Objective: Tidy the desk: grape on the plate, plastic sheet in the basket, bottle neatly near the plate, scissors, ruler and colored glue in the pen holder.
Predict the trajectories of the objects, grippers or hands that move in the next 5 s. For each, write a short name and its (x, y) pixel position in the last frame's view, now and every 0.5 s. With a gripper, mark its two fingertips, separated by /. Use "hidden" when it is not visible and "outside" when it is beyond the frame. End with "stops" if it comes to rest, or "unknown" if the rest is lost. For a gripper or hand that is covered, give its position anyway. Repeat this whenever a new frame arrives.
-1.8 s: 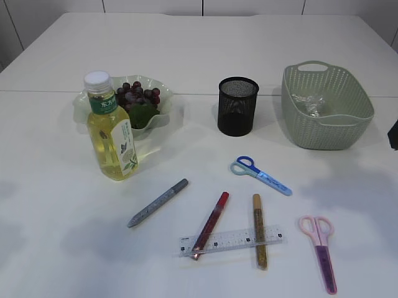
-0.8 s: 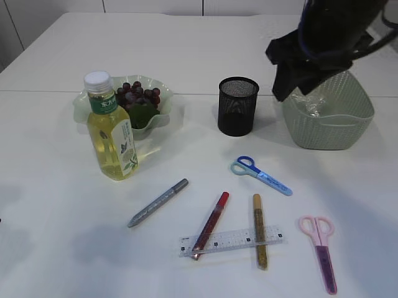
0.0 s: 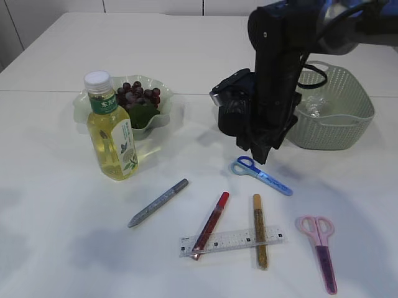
blue scissors: (259, 175) (259, 175) (259, 175) (259, 175) (258, 175) (256, 175) (253, 154) (235, 101) (235, 57) (235, 59) (235, 72)
robot's right gripper: (258, 160)/(271, 147) (253, 172)/(265, 160) (249, 177)/(261, 165) (249, 178)/(261, 166) (247, 181)/(258, 170) (250, 177)/(256, 172) (245, 159)/(252, 154) (226, 103)/(234, 101) (231, 54)/(239, 52) (229, 54)/(236, 51) (228, 64)/(236, 62)

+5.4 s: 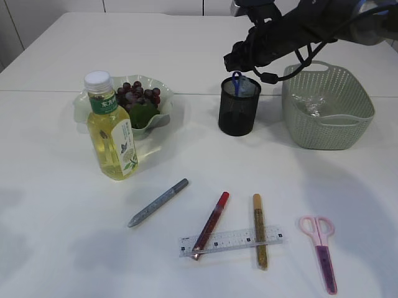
robot's right gripper: (226, 67)/(237, 63) (229, 75)/(241, 72) (270, 66)/(285, 63) (307, 100)/(326, 97) (327, 188)/(350, 185) (324, 201)/(347, 198) (316, 215)/(341, 214) (315, 240)/(339, 239) (309, 246)/(333, 246) (306, 249)/(330, 248) (307, 250)/(327, 249)

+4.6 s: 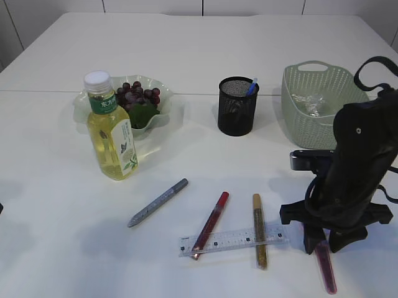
pink scissors: (321, 250) (322, 250) (321, 250) (320, 248) (321, 248) (321, 248) (321, 251) (307, 236) stops
robot's right gripper: (307, 251)/(330, 250) (308, 249)/(326, 248) (311, 248)/(327, 247) (309, 245)/(325, 244) (309, 245)/(325, 244) (310, 246)/(325, 245) (310, 249)/(325, 248) (293, 206)/(308, 206) (291, 203)/(316, 202) (294, 233)/(321, 231) (291, 230)/(318, 228)

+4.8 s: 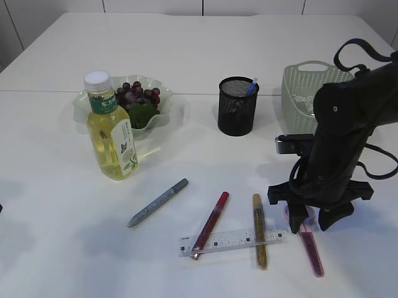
pink scissors: (307, 236) (307, 236) (308, 235) (306, 223) (303, 210) (279, 156) (256, 78) (242, 37) (240, 42) (237, 79) (235, 103)
robot's right gripper: (292, 231)/(319, 229) (292, 234)/(318, 232) (297, 234)/(312, 233) (299, 233)/(310, 233) (295, 212)/(306, 211) (271, 156)/(281, 156) (237, 56)/(246, 58) (231, 28)/(239, 29) (235, 42)/(242, 42) (229, 56)/(240, 55) (226, 53)/(242, 52)

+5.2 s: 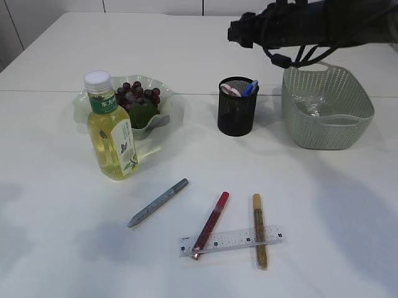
robot's left gripper: outside outside outside outside outside/(0, 221) outside/(0, 221) outside/(1, 219) outside/(1, 218) stops
robot's right gripper: (227, 36)/(244, 37) (242, 46)/(262, 45) (237, 96)/(258, 90) (229, 206)/(244, 187) (223, 233)/(220, 207) (222, 256)/(218, 224) (223, 251)/(218, 219) (226, 261)/(220, 230) (223, 259)/(217, 227) (224, 265)/(219, 235) (223, 259)/(220, 241)

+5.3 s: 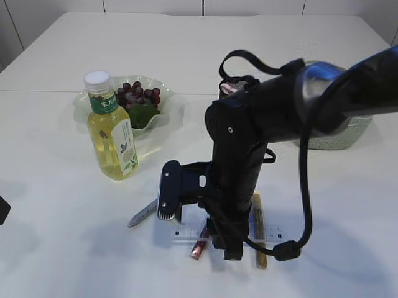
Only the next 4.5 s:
clear plastic ruler: (228, 233) (237, 150) (228, 67) (223, 42) (223, 41) (226, 57) (230, 92) stops
robot's left gripper: outside/(2, 216) outside/(1, 218) outside stops
robot's right gripper: (220, 248)/(217, 229) (223, 164)/(227, 147) (217, 70)/(227, 60) (214, 39)/(226, 31) (211, 33)/(222, 26) (219, 52)/(230, 46) (216, 57)/(232, 50) (218, 41)/(235, 36) (247, 67)/(270, 62) (244, 147)/(271, 140)

